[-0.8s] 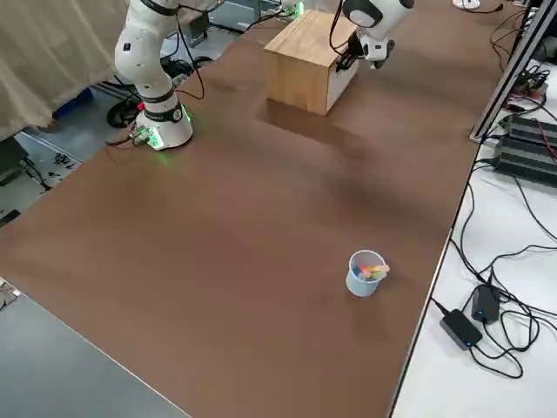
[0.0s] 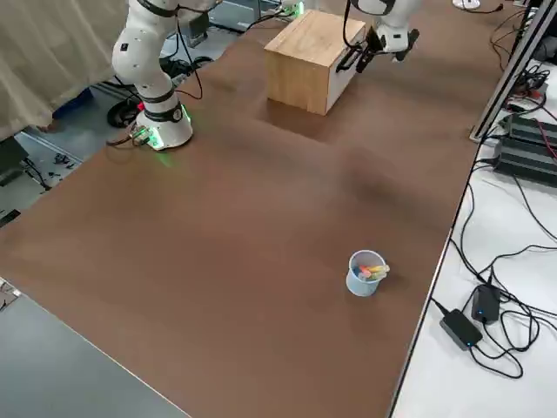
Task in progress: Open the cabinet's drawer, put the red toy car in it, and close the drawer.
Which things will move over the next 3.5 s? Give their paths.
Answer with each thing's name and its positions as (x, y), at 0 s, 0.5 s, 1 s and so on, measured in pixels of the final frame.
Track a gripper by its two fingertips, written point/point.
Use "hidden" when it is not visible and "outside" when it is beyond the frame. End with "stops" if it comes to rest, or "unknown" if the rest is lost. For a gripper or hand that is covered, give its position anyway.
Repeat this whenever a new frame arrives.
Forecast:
robot's right gripper: (359, 70)/(367, 60) (371, 101)/(386, 83) (367, 117)/(385, 98) (336, 100)/(360, 79) (310, 69)/(332, 47) (304, 67)/(325, 44) (302, 78)/(321, 55) (307, 92)/(323, 70)

